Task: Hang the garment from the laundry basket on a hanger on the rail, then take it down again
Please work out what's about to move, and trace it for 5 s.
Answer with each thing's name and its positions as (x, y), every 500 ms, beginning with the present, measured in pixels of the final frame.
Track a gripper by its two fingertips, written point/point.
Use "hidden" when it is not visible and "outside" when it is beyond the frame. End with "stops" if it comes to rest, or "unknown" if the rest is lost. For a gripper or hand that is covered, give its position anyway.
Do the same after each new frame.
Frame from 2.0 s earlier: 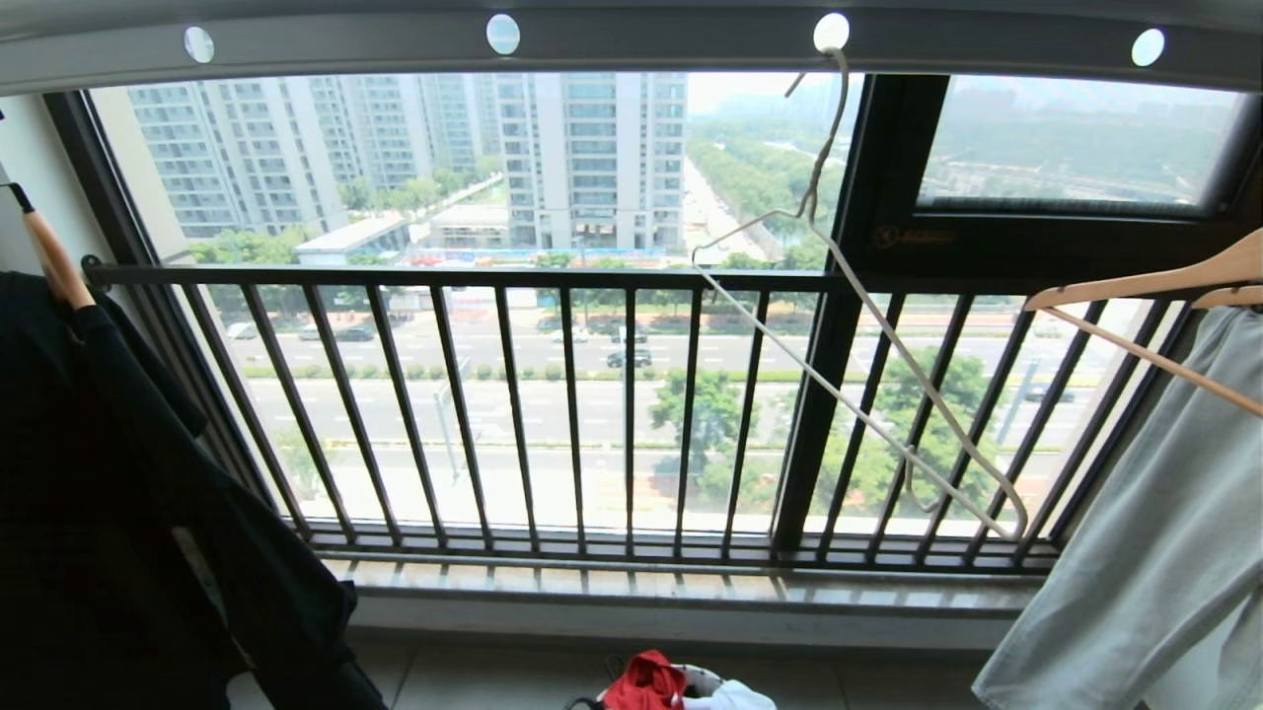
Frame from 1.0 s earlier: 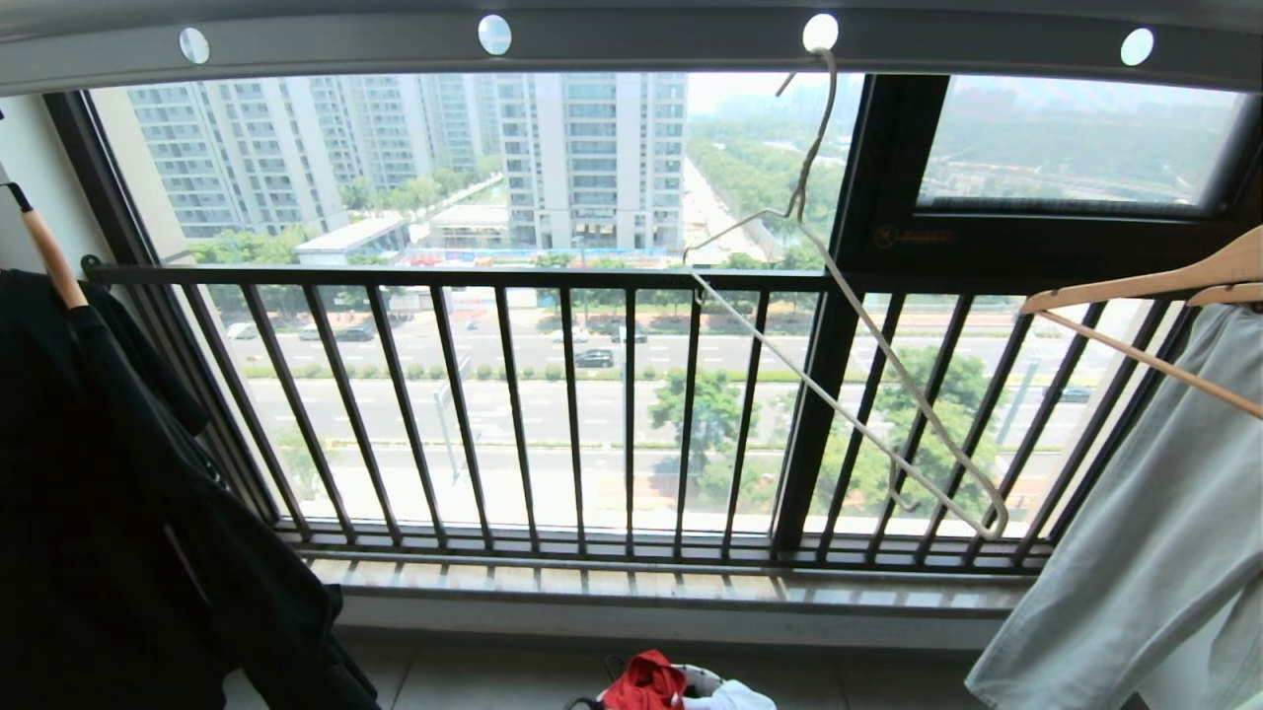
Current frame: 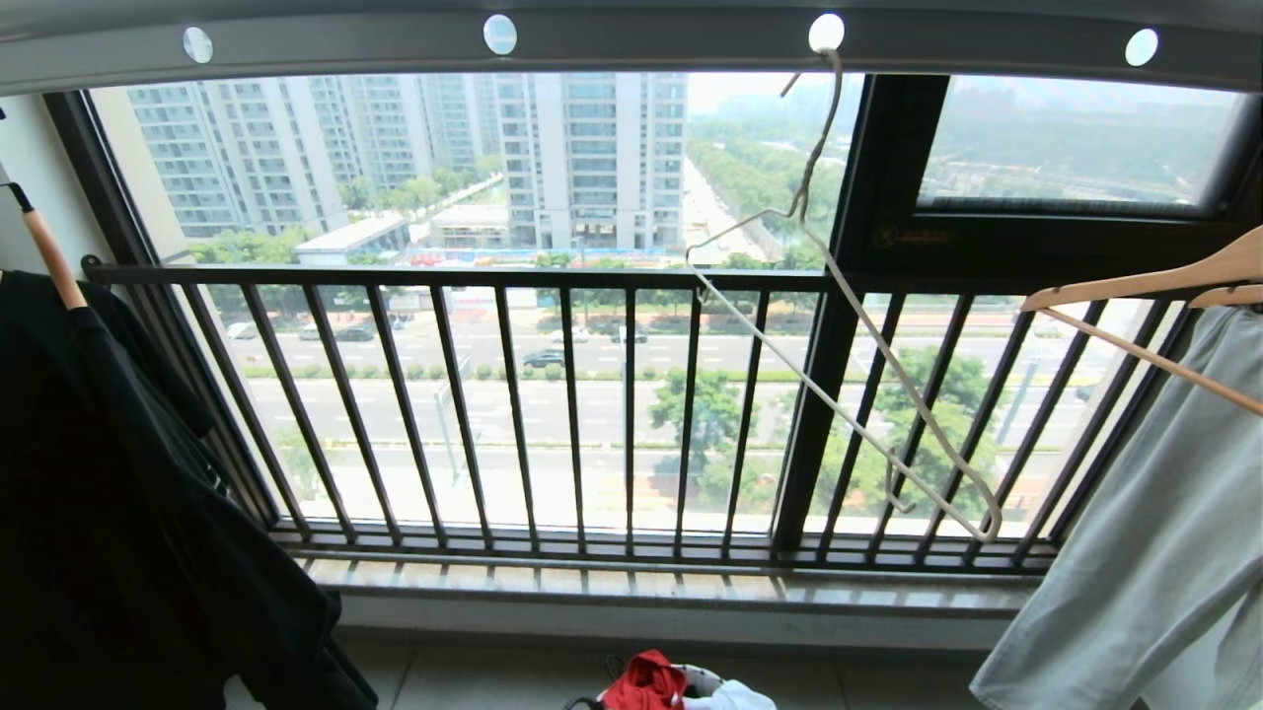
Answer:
white wire hanger: (835, 323) (830, 321) (833, 322) (834, 322) (822, 319) (826, 319) (822, 313) (842, 300) (849, 290) (852, 281) (878, 260)
robot's right gripper: outside outside (1074, 277)/(1077, 277) (910, 289)/(975, 275) (812, 316)/(912, 285) (764, 327)/(865, 282) (763, 331)/(858, 285) (794, 312)/(825, 297) (809, 299)/(813, 297) (820, 296)/(824, 294) (843, 251)/(847, 250)

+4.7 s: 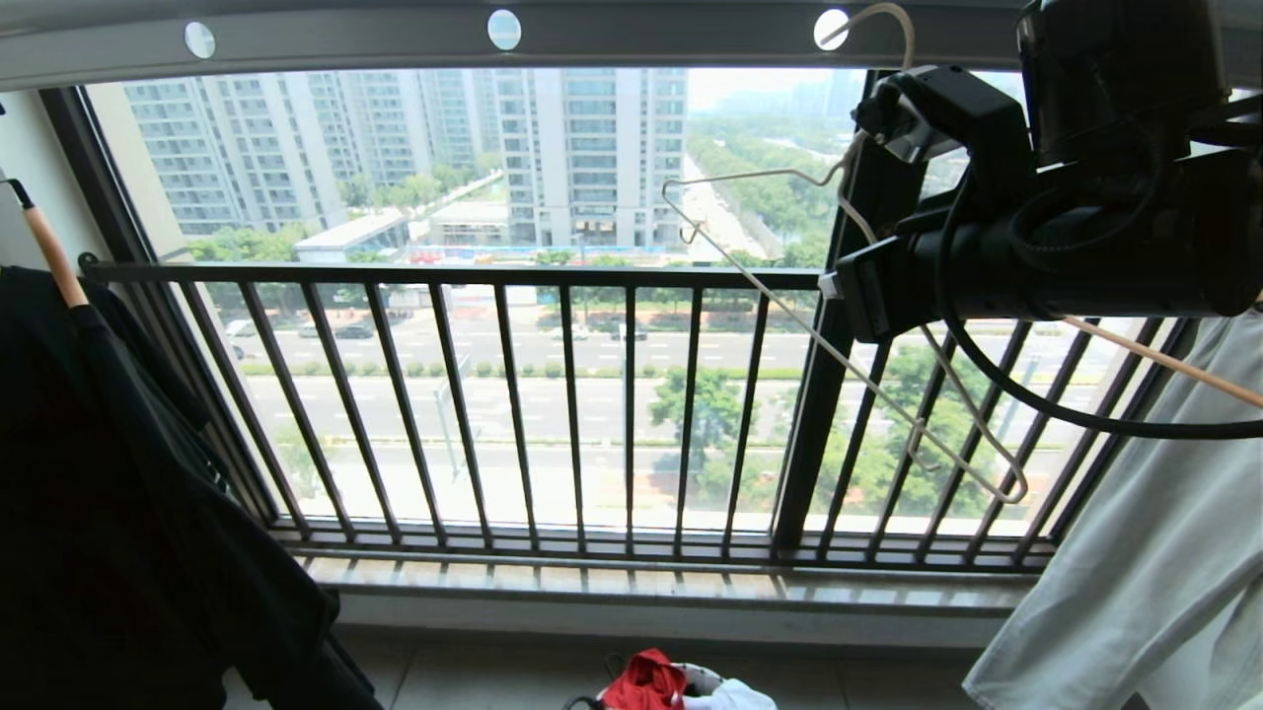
white wire hanger: (853, 278) (891, 251) (928, 224) (982, 309) (968, 406) (903, 476) (876, 458) (884, 452) (894, 439) (900, 433) (899, 429)
robot's right gripper: (829, 289)/(834, 287) (845, 233)/(850, 231) (898, 208)/(903, 207) (962, 314)/(967, 312) (946, 470)/(948, 466) (873, 499)/(875, 495) (862, 478)/(863, 475) (870, 476)/(872, 472) (879, 465)/(880, 461) (884, 461)/(885, 457) (883, 451)/(884, 447)

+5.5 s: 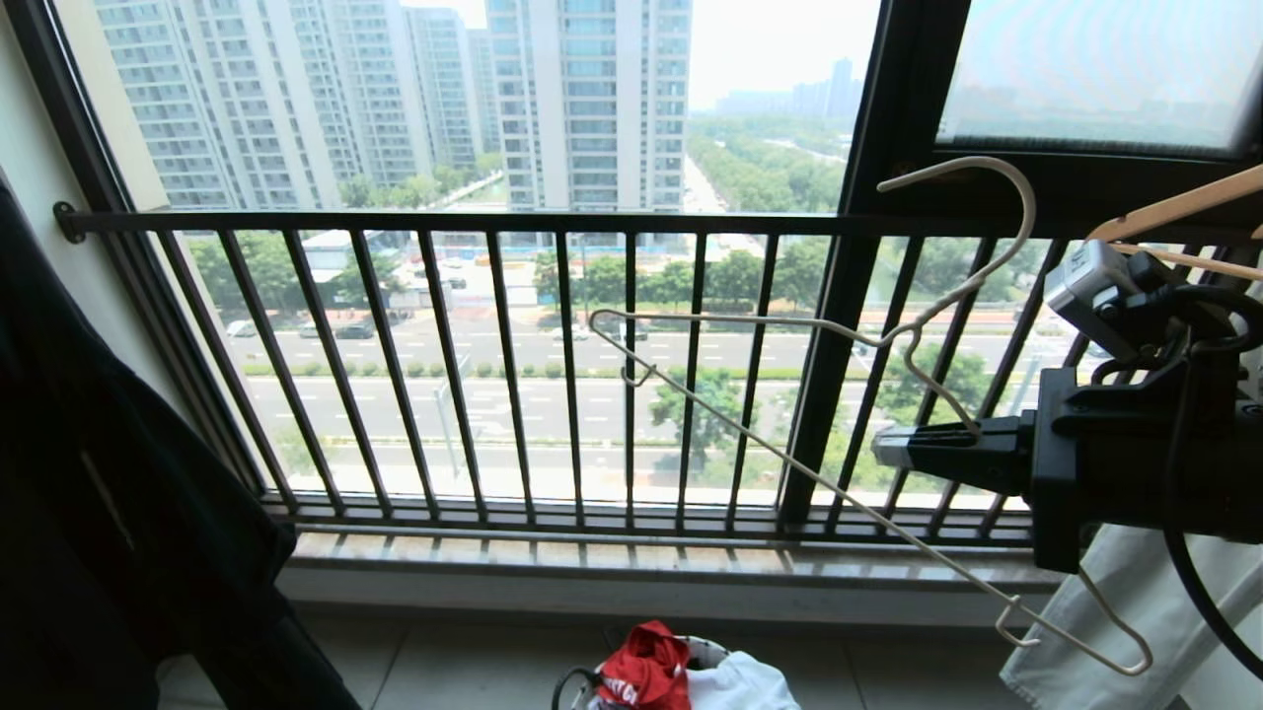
white wire hanger: (898, 418) (899, 417) (900, 416) (902, 414) (902, 414) (903, 413) (909, 407) (914, 400) (923, 393) (930, 389) (934, 386)
red shirt with white lettering: (641, 678) (640, 666) (638, 654) (637, 637) (637, 617) (637, 612) (637, 611) (637, 611) (637, 606) (636, 594) (636, 581)
robot's right gripper: (881, 450)/(883, 447) (883, 447)/(884, 444) (883, 452)/(885, 448) (887, 450)/(888, 446) (887, 451)/(889, 447) (888, 449)/(889, 445) (890, 443)/(892, 439) (894, 438)/(895, 434) (904, 432)/(906, 429) (911, 429)/(913, 426) (918, 425)/(919, 422)

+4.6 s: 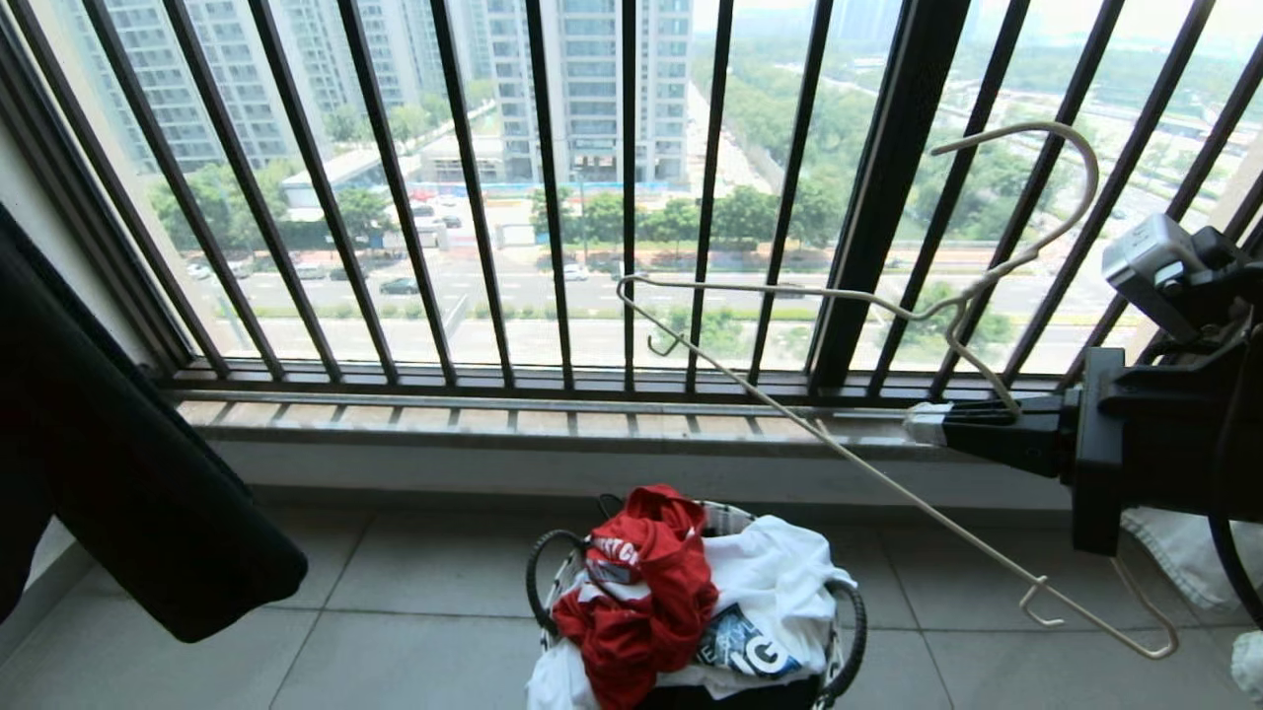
white wire hanger: (931, 389) (935, 385) (939, 381) (941, 378) (940, 377) (941, 368) (963, 347) (1017, 295) (1020, 288) (1020, 284) (1024, 279)
red shirt with white lettering: (635, 592) (636, 578) (637, 565) (637, 555) stops
robot's left gripper: outside outside outside outside outside outside outside (134, 558)/(138, 558) (489, 462)/(492, 461) (593, 508)/(612, 509) (573, 505)/(638, 505)
robot's right gripper: (913, 428)/(915, 424) (919, 424)/(921, 421) (924, 421)/(925, 417) (925, 420)/(926, 417) (923, 419)/(925, 415) (923, 409)/(925, 405) (940, 393)/(942, 390) (996, 347)/(999, 344) (1019, 317)/(1021, 314) (995, 328)/(998, 326) (998, 324)/(1001, 322)

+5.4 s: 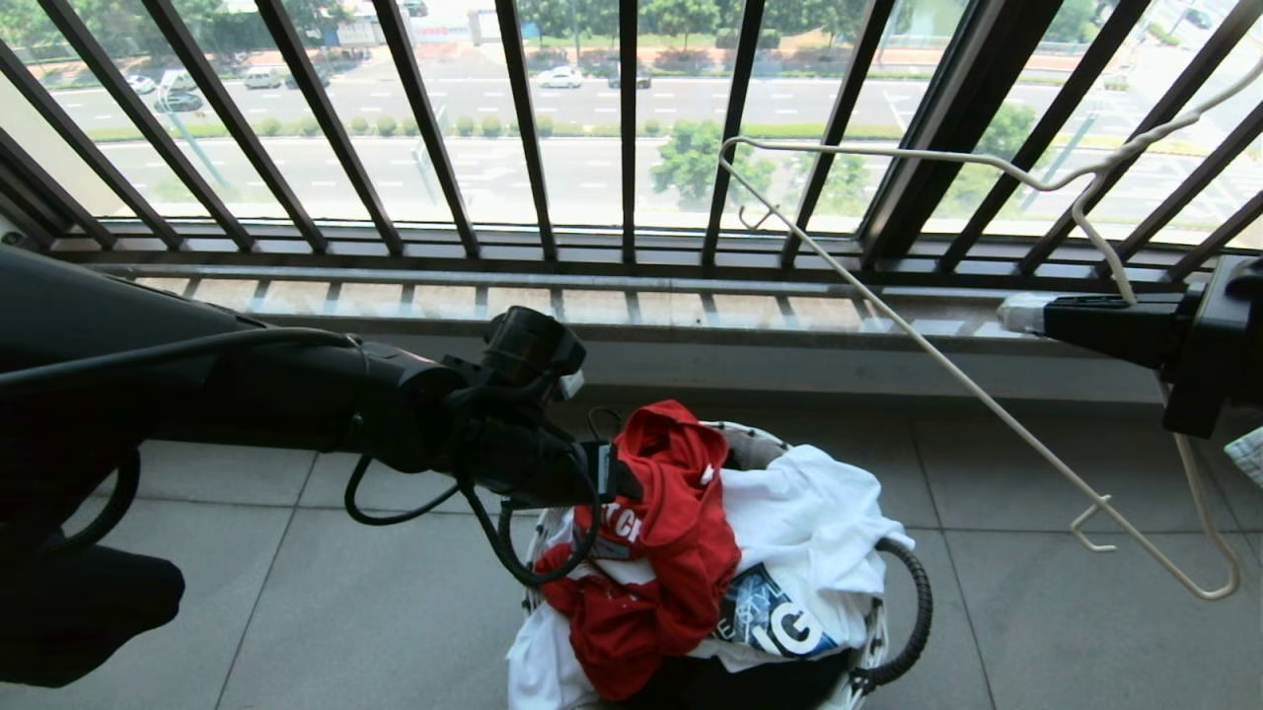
white wire hanger: (1032, 272) (1034, 270) (1038, 266) (1038, 266) (1040, 264) (1042, 262) (1044, 260) (1046, 258) (1049, 255) stops
red shirt with white lettering: (637, 548) (639, 549) (634, 564) (629, 592) (630, 603) (629, 603) (627, 595) stops
robot's left gripper: (578, 497)/(649, 491) (612, 501)/(616, 500) (600, 580)/(603, 582) (574, 640)/(578, 643) (603, 668)/(607, 670) (573, 646)/(630, 684) (529, 614)/(619, 680) (493, 549)/(521, 568) (526, 510)/(543, 522) (525, 462)/(568, 502) (536, 435)/(585, 488)
robot's right gripper: (1010, 318)/(1012, 316) (1013, 316)/(1015, 314) (1018, 312)/(1021, 310) (1017, 313)/(1019, 311) (1021, 309)/(1023, 307) (1022, 308)/(1025, 306) (1027, 305)/(1029, 303) (1029, 305)/(1031, 303) (1031, 303)/(1034, 302) stops

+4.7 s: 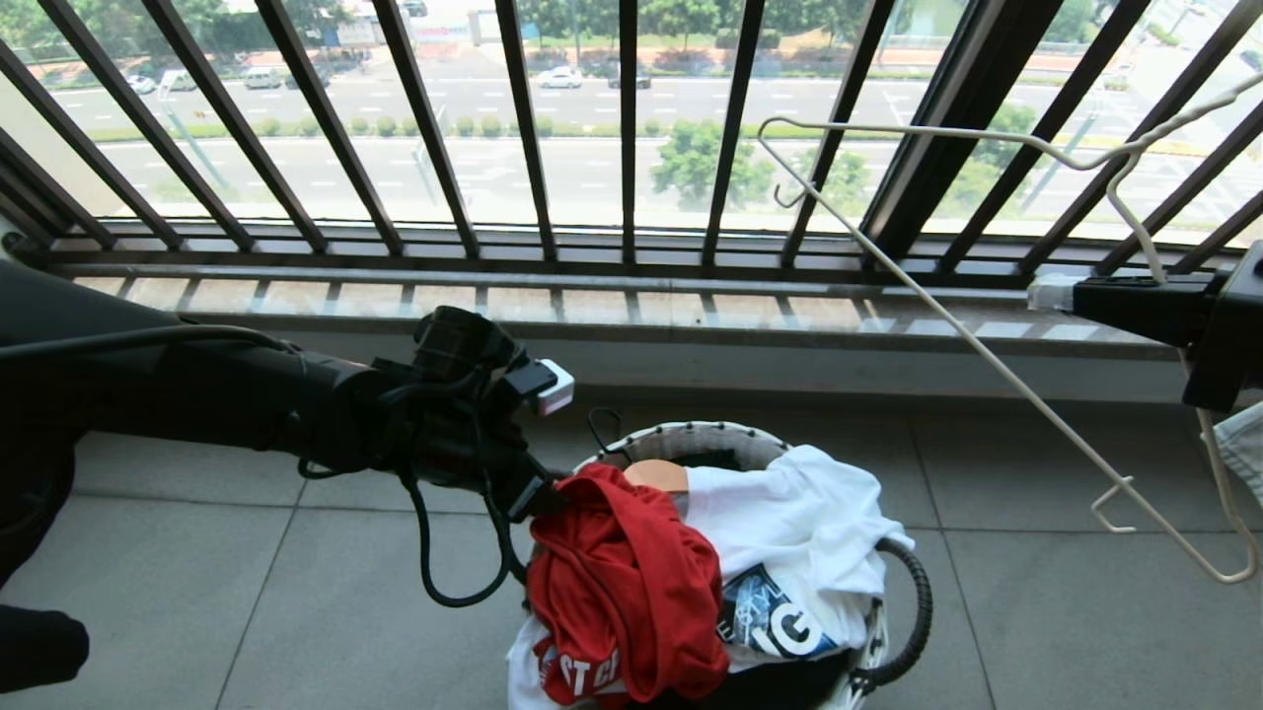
white wire hanger: (1056, 252) (1054, 252) (1055, 251) (1056, 250) (1057, 249) (1060, 247) (1074, 232) (1088, 220) stops
robot's left gripper: (527, 454)/(573, 500) (541, 434)/(590, 491) (565, 449)/(613, 515) (580, 467)/(612, 513) (591, 482)/(593, 484) (553, 445)/(556, 447) (647, 453)/(650, 456) (663, 550)/(666, 554) (634, 526)/(683, 575) (566, 473)/(639, 542) (547, 462)/(602, 545)
robot's right gripper: (1038, 298)/(1040, 296) (1038, 298)/(1040, 297) (1040, 297)/(1042, 295) (1040, 297)/(1043, 295) (1042, 295)/(1045, 294) (1045, 295)/(1047, 293) (1061, 276)/(1064, 275) (1077, 265)/(1080, 264) stops

